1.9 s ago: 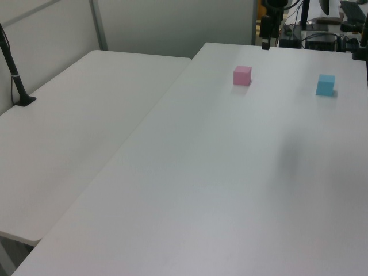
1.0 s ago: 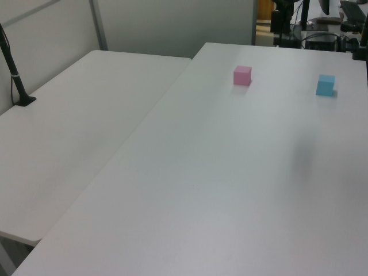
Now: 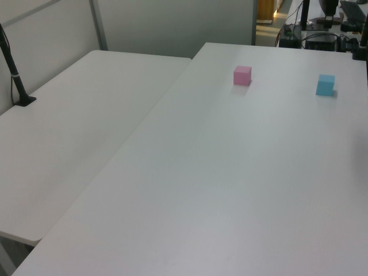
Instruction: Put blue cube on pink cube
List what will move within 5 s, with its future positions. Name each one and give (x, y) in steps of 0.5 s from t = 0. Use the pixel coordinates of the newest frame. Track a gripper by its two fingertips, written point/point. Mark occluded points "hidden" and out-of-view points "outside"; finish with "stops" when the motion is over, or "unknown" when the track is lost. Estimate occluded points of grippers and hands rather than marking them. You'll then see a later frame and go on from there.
blue cube: (325, 85) (325, 85) (325, 85) (325, 85) (326, 85) (326, 86) (326, 83) (328, 56) (325, 26) (305, 21) (283, 29)
gripper: (329, 18)/(327, 28) (346, 10)/(342, 20) (344, 18)/(340, 28) (335, 48)/(330, 58) (330, 69)/(327, 81) (329, 81)/(326, 92) (331, 83)/(328, 90) (333, 58)/(330, 65) (331, 18)/(329, 25) (311, 17)/(309, 24) (285, 28)/(284, 35)

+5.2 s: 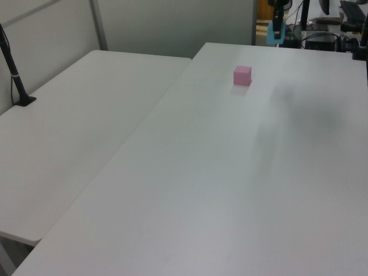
blue cube: (276, 33) (258, 42) (249, 53) (246, 58) (245, 60) stops
gripper: (279, 32)/(277, 39) (261, 41)/(258, 49) (254, 52)/(250, 59) (251, 57)/(247, 64) (250, 59)/(245, 66) (249, 58)/(244, 65) (248, 58)/(244, 67) (250, 56)/(244, 67) (248, 48)/(241, 59) (248, 37)/(240, 48) (246, 33)/(236, 44)

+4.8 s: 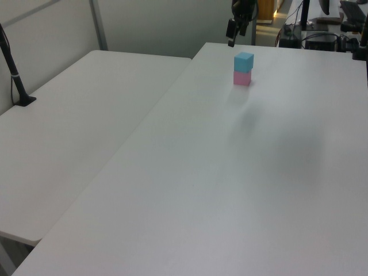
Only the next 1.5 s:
gripper: (242, 36)/(232, 47) (264, 31)/(256, 44) (268, 34)/(260, 46) (267, 39)/(258, 51)

